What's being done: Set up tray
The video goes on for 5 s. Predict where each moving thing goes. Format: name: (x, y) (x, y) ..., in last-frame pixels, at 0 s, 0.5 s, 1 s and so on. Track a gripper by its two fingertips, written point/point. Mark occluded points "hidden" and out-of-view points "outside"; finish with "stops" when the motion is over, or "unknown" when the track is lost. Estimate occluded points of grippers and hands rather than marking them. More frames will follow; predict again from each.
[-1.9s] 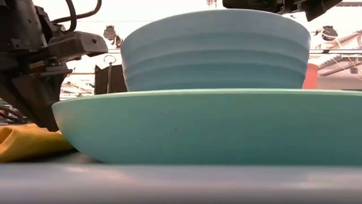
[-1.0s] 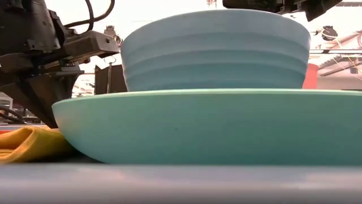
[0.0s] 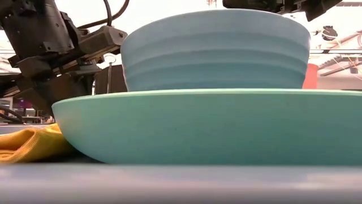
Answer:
robot's left gripper: (86, 133)/(92, 131) (96, 130)/(102, 129) (89, 133)/(95, 132) (83, 134)/(89, 133) (78, 134)/(84, 133) (64, 135)/(70, 134) (58, 137)/(64, 136) (60, 138)/(67, 136) (67, 133)/(73, 131) (71, 112)/(76, 109) (88, 102)/(93, 101)

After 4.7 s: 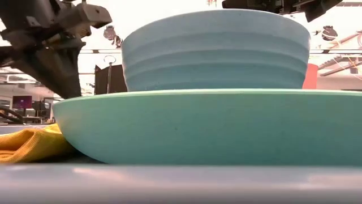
robot's left gripper: (76, 101)/(81, 99) (91, 103)/(96, 102) (95, 105)/(96, 104) (93, 117)/(94, 117) (94, 121)/(94, 121) (92, 121)/(92, 121) (87, 122)/(88, 122) (86, 122)/(86, 122) (93, 119)/(94, 118) (100, 123)/(104, 124) (84, 131)/(89, 131)

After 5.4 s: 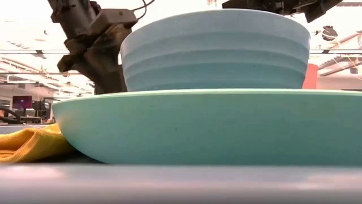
robot's left gripper: (116, 94)/(122, 92) (133, 102)/(138, 99) (131, 109)/(135, 107) (127, 119)/(131, 117) (121, 121)/(126, 119) (115, 122)/(120, 121) (109, 123)/(114, 122) (117, 122)/(121, 121) (110, 136)/(114, 135) (111, 133)/(115, 131) (95, 135)/(98, 133)
robot's right gripper: (223, 13)/(221, 14) (223, 13)/(221, 14) (216, 22)/(214, 23) stops

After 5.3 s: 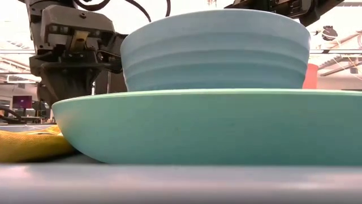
robot's left gripper: (84, 137)/(87, 134) (68, 140)/(71, 137) (95, 107)/(97, 102) (103, 44)/(103, 43) (93, 3)/(94, 0) outside outside outside outside outside outside
robot's right gripper: (216, 22)/(214, 23) (216, 22)/(214, 23) (216, 22)/(214, 23) (205, 30)/(205, 31) (184, 55)/(184, 55) (155, 56)/(155, 56) (142, 45)/(142, 45) (146, 74)/(146, 74) (138, 90)/(139, 92) (117, 86)/(123, 95) (114, 107)/(122, 115)

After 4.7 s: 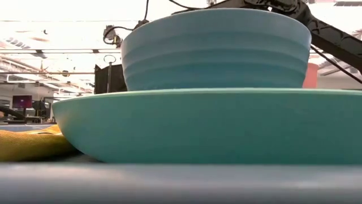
robot's right gripper: (118, 98)/(125, 106) (110, 112)/(118, 120) (109, 127)/(118, 133) (105, 128)/(115, 132) (103, 140)/(113, 144) (109, 147)/(117, 146) (109, 145)/(112, 145) (104, 141)/(107, 141) (102, 128)/(104, 129) (100, 102)/(102, 103) (102, 75)/(105, 77)

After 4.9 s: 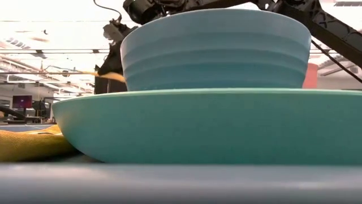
orange-handled utensil: (90, 73) (88, 39) (90, 9) hidden hidden hidden hidden hidden hidden hidden hidden
robot's left gripper: outside outside outside (76, 25)/(76, 24) outside outside outside outside outside outside outside
robot's right gripper: (103, 80)/(105, 82) (100, 49)/(102, 52) (96, 8)/(98, 12) outside outside outside outside outside outside outside outside

